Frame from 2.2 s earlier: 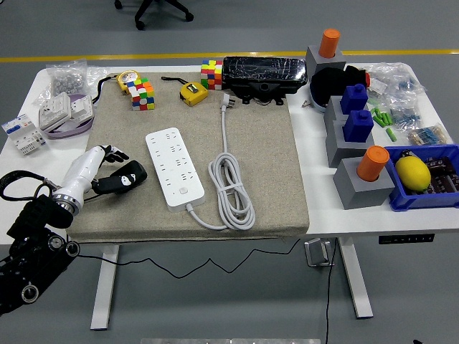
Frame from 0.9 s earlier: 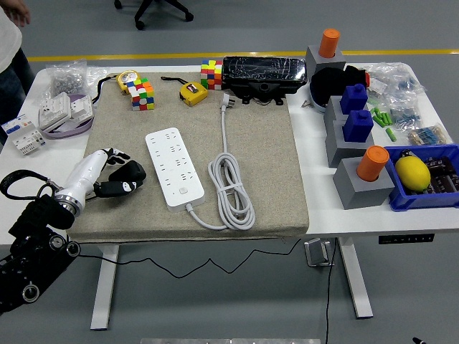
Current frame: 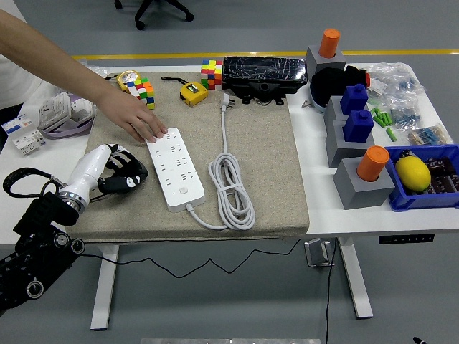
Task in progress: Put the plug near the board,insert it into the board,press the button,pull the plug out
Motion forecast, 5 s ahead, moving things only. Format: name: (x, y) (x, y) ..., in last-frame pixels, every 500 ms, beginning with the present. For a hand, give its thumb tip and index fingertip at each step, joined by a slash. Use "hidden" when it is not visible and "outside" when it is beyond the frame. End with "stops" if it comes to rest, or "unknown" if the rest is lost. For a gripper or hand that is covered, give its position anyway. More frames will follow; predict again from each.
black power adapter plug: (131, 176) (142, 163) (156, 168) (151, 170) (146, 169) (146, 171) (146, 170) (146, 170) (146, 170) (147, 169) (149, 167)
left robot hand: (140, 179)/(135, 160) (151, 166)/(146, 144) (165, 173)/(164, 150) (160, 175)/(159, 153) (155, 176)/(154, 153) (155, 178)/(156, 155) (156, 178)/(155, 152) (166, 177)/(158, 137) (170, 177)/(154, 138) (165, 186)/(153, 158) (171, 184)/(159, 156)

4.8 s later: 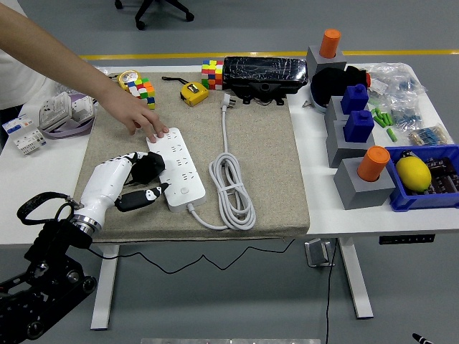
left robot hand: (168, 185)/(156, 156) (176, 182)/(163, 154) (182, 180)/(169, 153) (187, 179)/(174, 153) (193, 175)/(181, 149) (206, 185)/(195, 159) (204, 212)/(194, 186) (198, 213)/(188, 188) (196, 216)/(185, 189) (200, 196)/(190, 170) (183, 153)/(173, 138)

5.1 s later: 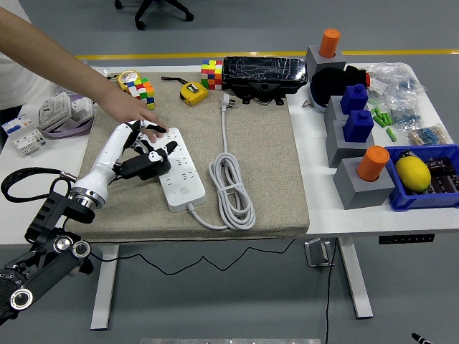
black power adapter plug: (152, 165) (152, 165) (152, 163) (152, 163) (152, 163) (152, 163) (152, 163) (152, 163) (152, 163) (151, 161) (140, 159)
left robot hand: (176, 143)/(166, 131) (179, 149)/(169, 137) (196, 199)/(188, 181) (193, 208)/(185, 190) (193, 210)/(185, 191) (186, 192)/(176, 174) (174, 162)/(161, 143) (164, 173)/(156, 144) (163, 171)/(156, 150) (162, 169)/(155, 148) (150, 167)/(144, 144)
human hand: (147, 117)/(168, 131) (147, 117)/(168, 131) (147, 117)/(168, 131) (147, 117)/(168, 131) (147, 117)/(168, 131) (147, 117)/(168, 131) (147, 117)/(168, 131) (147, 117)/(168, 131) (147, 117)/(168, 131) (147, 117)/(168, 131) (124, 105)/(143, 119)

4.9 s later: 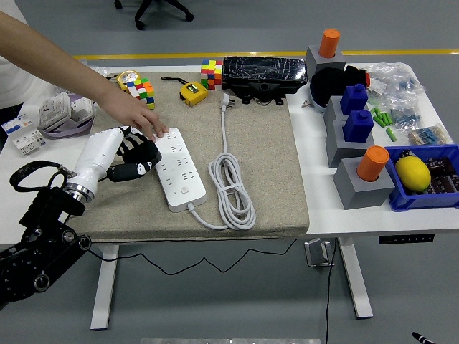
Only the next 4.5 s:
black power adapter plug: (143, 156) (129, 171) (125, 175) stops
left robot hand: (153, 164)/(147, 141) (139, 177)/(133, 158) (142, 182)/(130, 153) (132, 151)/(111, 123) (122, 133)/(103, 114) (120, 130)/(106, 116) (122, 131)/(108, 118) stops
human hand: (148, 118)/(169, 131) (31, 56)/(39, 71) (17, 24)/(11, 40) outside outside outside outside outside outside outside

